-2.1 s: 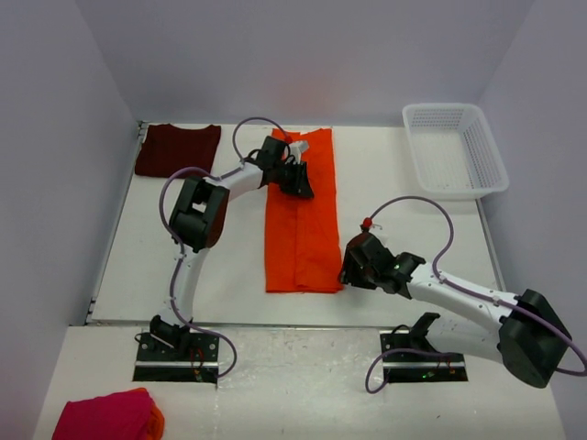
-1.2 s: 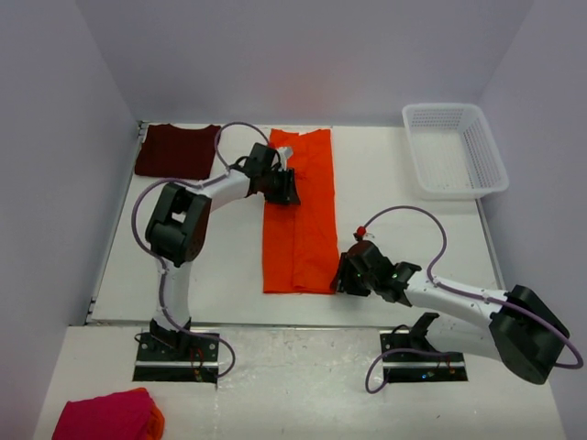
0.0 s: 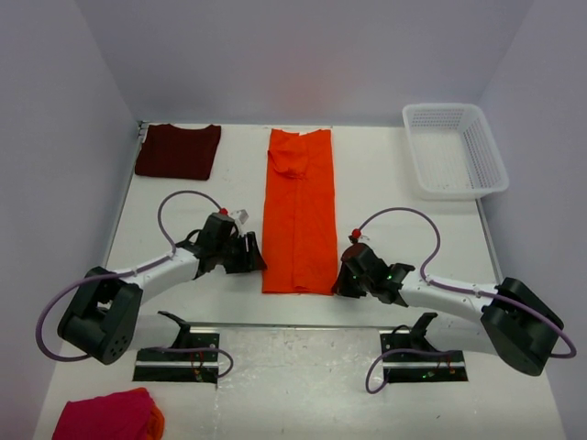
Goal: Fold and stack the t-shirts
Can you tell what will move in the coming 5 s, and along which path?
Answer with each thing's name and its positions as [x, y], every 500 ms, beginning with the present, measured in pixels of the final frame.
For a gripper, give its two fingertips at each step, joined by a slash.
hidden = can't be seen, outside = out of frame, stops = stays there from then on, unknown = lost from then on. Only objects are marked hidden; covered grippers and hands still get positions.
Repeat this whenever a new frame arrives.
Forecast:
orange t-shirt: [299, 213] [299, 213] [299, 213] [299, 214] [297, 219] [296, 225] [295, 221] [293, 194] [293, 183] [293, 172] [293, 172]
robot's left gripper: [252, 269]/[266, 267] [260, 277]/[271, 275] [262, 286]/[270, 285] [267, 286]/[271, 285] [265, 294]/[265, 294] [262, 299]/[262, 299] [261, 285]/[261, 285] [269, 192]/[269, 192] [270, 181]/[270, 181] [246, 158]/[261, 157] [280, 156]/[280, 156]
robot's right gripper: [333, 290]/[333, 290] [332, 290]/[332, 290] [332, 290]/[332, 290] [332, 291]/[332, 291] [332, 298]/[332, 298] [333, 303]/[333, 303] [332, 285]/[332, 285] [326, 208]/[326, 208] [324, 190]/[324, 190] [329, 161]/[354, 161] [327, 177]/[327, 177]

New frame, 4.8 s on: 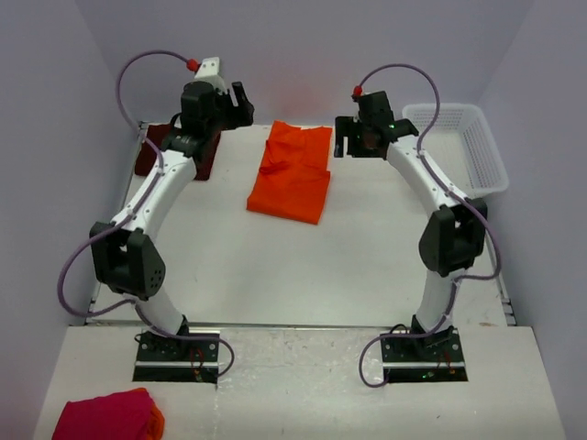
orange t-shirt: [293, 172] [293, 172] [292, 173] [292, 173] [292, 175] [289, 187] [280, 220] [292, 235] stops
robot's left gripper: [230, 112]/[253, 109] [288, 212]/[288, 212] [285, 205]/[285, 205] [267, 203]/[267, 203] [256, 206]/[256, 206] [260, 225]/[260, 225] [260, 267]/[260, 267] [248, 279]/[248, 279] [265, 254]/[265, 254] [283, 250]/[283, 250] [279, 241]/[279, 241]
robot's right gripper: [337, 154]/[360, 154] [315, 202]/[315, 202] [309, 210]/[309, 210] [312, 219]/[312, 219] [313, 221]/[313, 221] [314, 234]/[314, 234] [320, 260]/[320, 260] [325, 285]/[325, 285] [322, 249]/[322, 249] [320, 234]/[320, 234] [319, 240]/[319, 240]

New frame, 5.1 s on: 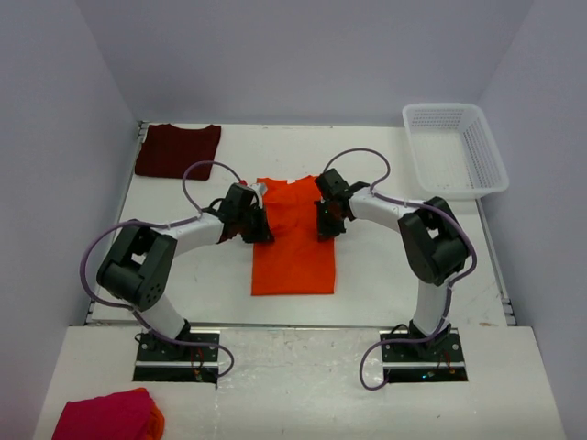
robot's left gripper: [274, 239]/[274, 239] [259, 228]/[259, 228] [248, 227]/[248, 227] [240, 229]/[245, 227] [245, 263]/[255, 261] [243, 274]/[254, 270] [241, 275]/[252, 272] [239, 279]/[252, 275] [243, 288]/[257, 282] [248, 293]/[259, 287] [255, 293]/[260, 290]
robot's right gripper: [320, 240]/[320, 240] [319, 239]/[319, 239] [322, 236]/[322, 236] [323, 225]/[344, 225] [332, 276]/[348, 279] [325, 286]/[339, 289] [327, 286]/[333, 288] [328, 290]/[328, 290] [326, 283]/[326, 283] stops

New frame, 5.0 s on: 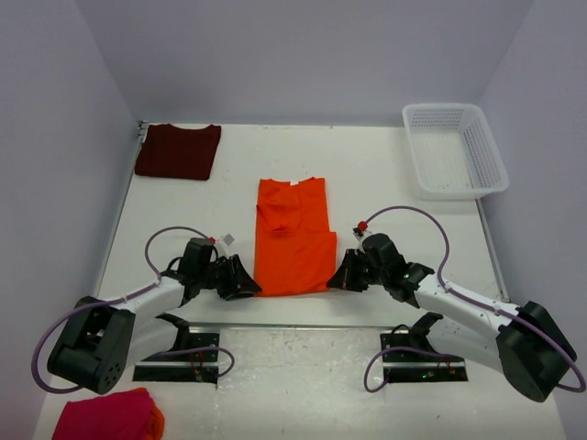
orange t-shirt: [293, 238] [293, 240] [294, 244] [295, 249] [295, 249] [295, 250] [295, 245] [295, 225] [290, 206] [293, 180] [298, 172]
robot's left gripper: [255, 293]/[260, 290] [256, 294]/[256, 294] [256, 296]/[256, 296] [257, 299]/[257, 299] [255, 299]/[255, 299] [255, 300]/[255, 300] [256, 295]/[256, 295] [268, 226]/[268, 226] [259, 186]/[259, 186] [263, 157]/[263, 157] [254, 157]/[269, 152]
robot's right gripper: [327, 284]/[327, 284] [327, 286]/[327, 286] [333, 291]/[333, 291] [334, 299]/[334, 299] [335, 297]/[335, 297] [336, 298]/[336, 298] [335, 296]/[335, 296] [317, 226]/[317, 226] [316, 192]/[316, 192] [324, 166]/[324, 166] [322, 158]/[340, 165]

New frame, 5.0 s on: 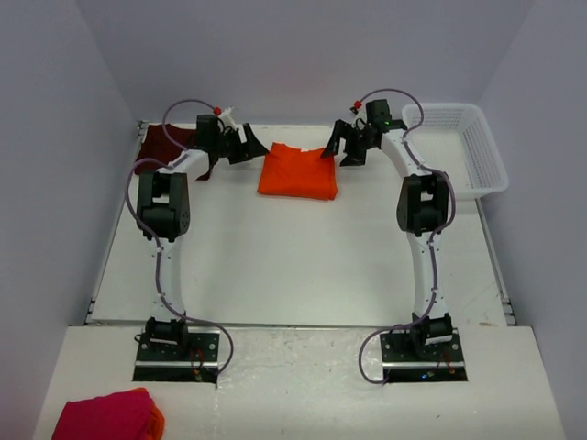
orange t-shirt: [298, 172] [298, 172] [297, 183] [293, 212] [291, 265] [295, 278] stops
robot's left gripper: [254, 157]/[269, 152] [287, 145]/[287, 145] [289, 173]/[289, 173] [285, 213]/[285, 213] [269, 269]/[269, 269] [262, 269]/[262, 269] [255, 257]/[261, 256] [252, 253]/[259, 252] [246, 250]/[253, 249] [246, 251]/[257, 250] [253, 251]/[263, 249]
robot's right gripper: [322, 158]/[340, 165] [329, 156]/[329, 156] [321, 181]/[321, 181] [315, 225]/[315, 225] [322, 280]/[322, 280] [323, 287]/[326, 287] [326, 271]/[340, 270] [330, 263]/[340, 263] [327, 259]/[330, 259] stops

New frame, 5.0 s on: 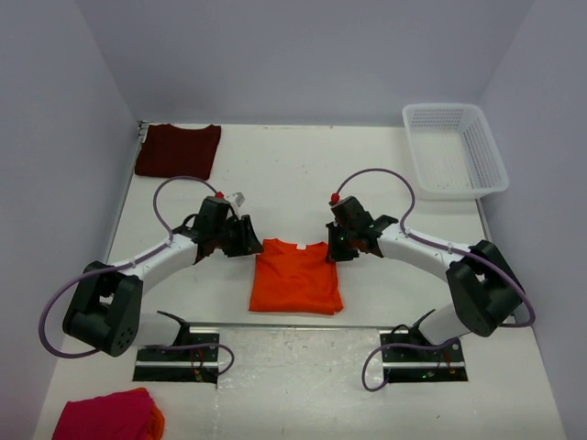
robot's left gripper: [253, 251]/[263, 249] [259, 250]/[266, 249] [253, 251]/[260, 249] [256, 257]/[264, 255] [262, 258]/[262, 258] [259, 250]/[259, 250] [255, 250]/[255, 250] [252, 255]/[252, 255] [250, 251]/[250, 251] [253, 250]/[253, 250] [258, 245]/[258, 245]
robot's right gripper: [327, 260]/[327, 260] [327, 260]/[327, 260] [327, 260]/[327, 260] [327, 260]/[327, 260] [326, 260]/[326, 260] [327, 257]/[327, 257] [323, 270]/[323, 270] [322, 277]/[322, 277] [327, 279]/[327, 279] stops

